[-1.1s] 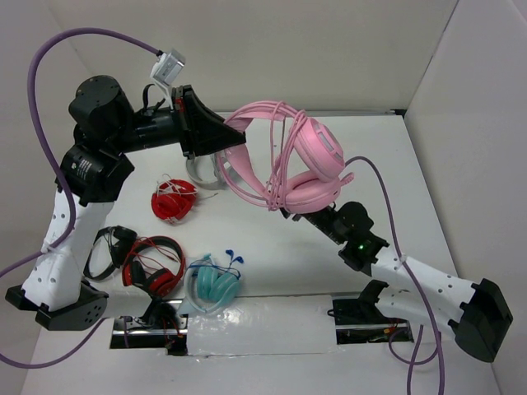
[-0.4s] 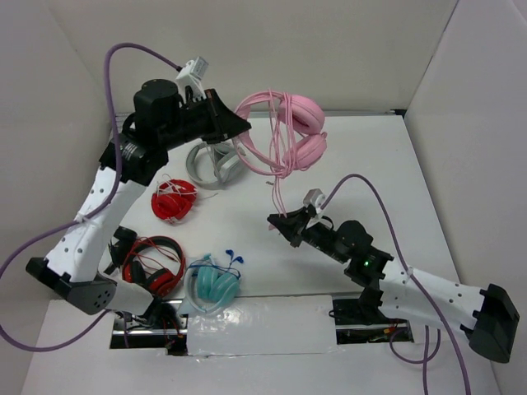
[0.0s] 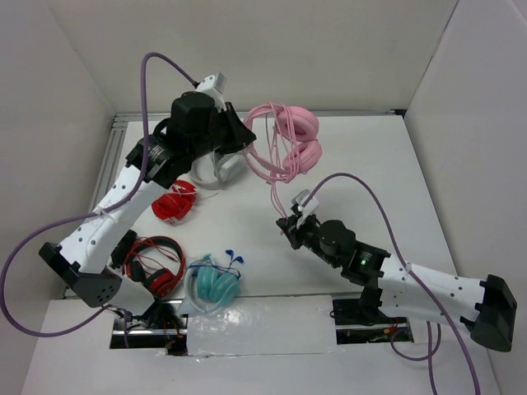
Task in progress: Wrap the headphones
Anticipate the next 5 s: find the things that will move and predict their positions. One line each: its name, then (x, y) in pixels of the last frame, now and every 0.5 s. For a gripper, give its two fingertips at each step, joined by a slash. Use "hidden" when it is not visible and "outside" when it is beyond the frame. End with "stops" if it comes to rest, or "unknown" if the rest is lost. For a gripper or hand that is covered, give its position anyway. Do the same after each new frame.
pink headphones with cable: (282, 142) (274, 172) (283, 181) (293, 191) (297, 202) (297, 210) (297, 212) (297, 206) (295, 199) stops
robot's left gripper: (251, 135)/(253, 135) (246, 168)/(248, 167) (256, 177)/(258, 177) (268, 186)/(270, 186) (272, 196)/(273, 196) (273, 198)/(274, 199) (274, 201)/(275, 202) (271, 200)/(275, 202) (263, 201)/(273, 205) (258, 204)/(277, 212) (248, 180)/(270, 185)
robot's right gripper: (277, 220)/(277, 220) (306, 213)/(306, 213) (311, 202)/(311, 202) (302, 200)/(302, 200) (299, 209)/(299, 208) (297, 208)/(300, 204) (294, 209)/(302, 201) (295, 199)/(306, 191) (299, 191)/(313, 183) (294, 181)/(319, 170) (295, 168)/(325, 163)

